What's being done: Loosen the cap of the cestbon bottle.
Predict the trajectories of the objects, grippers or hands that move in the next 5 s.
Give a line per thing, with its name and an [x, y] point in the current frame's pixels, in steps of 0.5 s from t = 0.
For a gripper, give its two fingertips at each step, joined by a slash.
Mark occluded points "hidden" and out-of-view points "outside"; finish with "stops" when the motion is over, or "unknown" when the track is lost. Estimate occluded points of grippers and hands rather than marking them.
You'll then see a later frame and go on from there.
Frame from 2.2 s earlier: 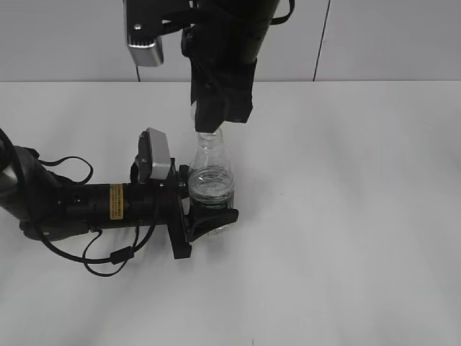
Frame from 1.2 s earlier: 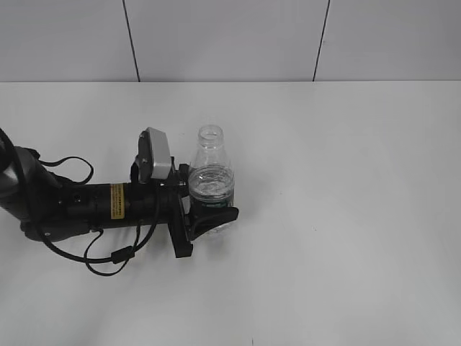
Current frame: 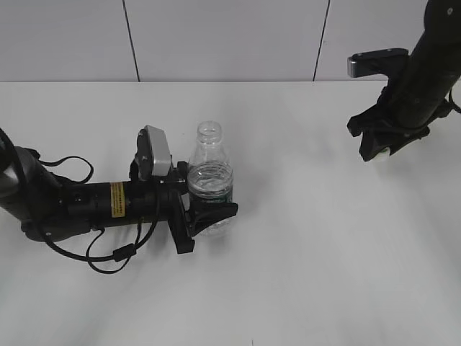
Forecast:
clear water bottle with green label: [210, 180] [210, 178] [208, 173] [207, 170] [205, 167] [204, 165] stops
white and green bottle cap: [380, 152] [366, 171] [364, 177] stops
robot's left gripper: [227, 184]/[235, 205] [226, 182]/[234, 203] [224, 178]/[233, 197] [223, 177]/[233, 196] [220, 171]/[230, 189] [219, 170]/[230, 188] [213, 162]/[229, 184] [215, 147]/[232, 169] [214, 95]/[233, 117] [186, 2]/[213, 20] outside
robot's right gripper: [367, 156]/[383, 151] [356, 174]/[371, 169] [353, 179]/[368, 175] [346, 182]/[375, 173] [349, 188]/[378, 179] [350, 191]/[379, 182] [351, 193]/[380, 184] [352, 193]/[381, 184] [352, 193]/[381, 184] [353, 194]/[381, 185] [359, 168]/[389, 158]

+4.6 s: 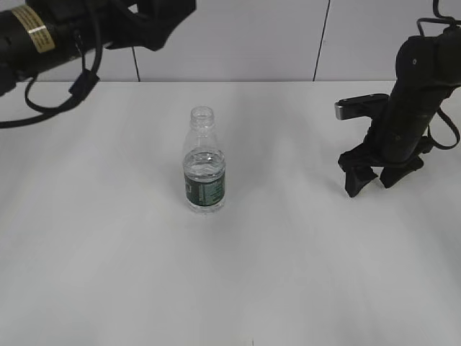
robot's left gripper: outside [67, 3]/[105, 1] [11, 69]/[52, 66] outside/[12, 130] outside/[17, 122] outside/[24, 101] outside stops
robot's right gripper: [353, 193]/[382, 184] [364, 162]/[395, 152] [380, 180]/[414, 170] [378, 180]/[412, 171] [378, 180]/[411, 172] [378, 181]/[411, 172] [374, 180]/[407, 172] [383, 153]/[417, 144] [388, 139]/[423, 130] [389, 138]/[424, 129] [401, 127]/[438, 115]

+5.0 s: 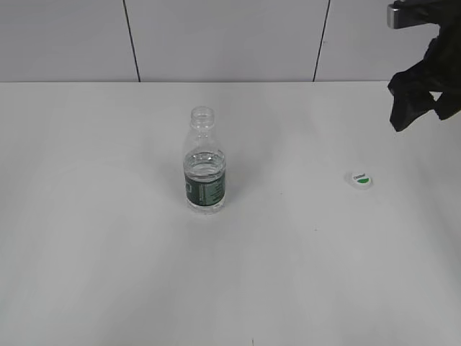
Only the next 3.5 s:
robot's right gripper: [401, 127]/[438, 115] outside outside outside stops

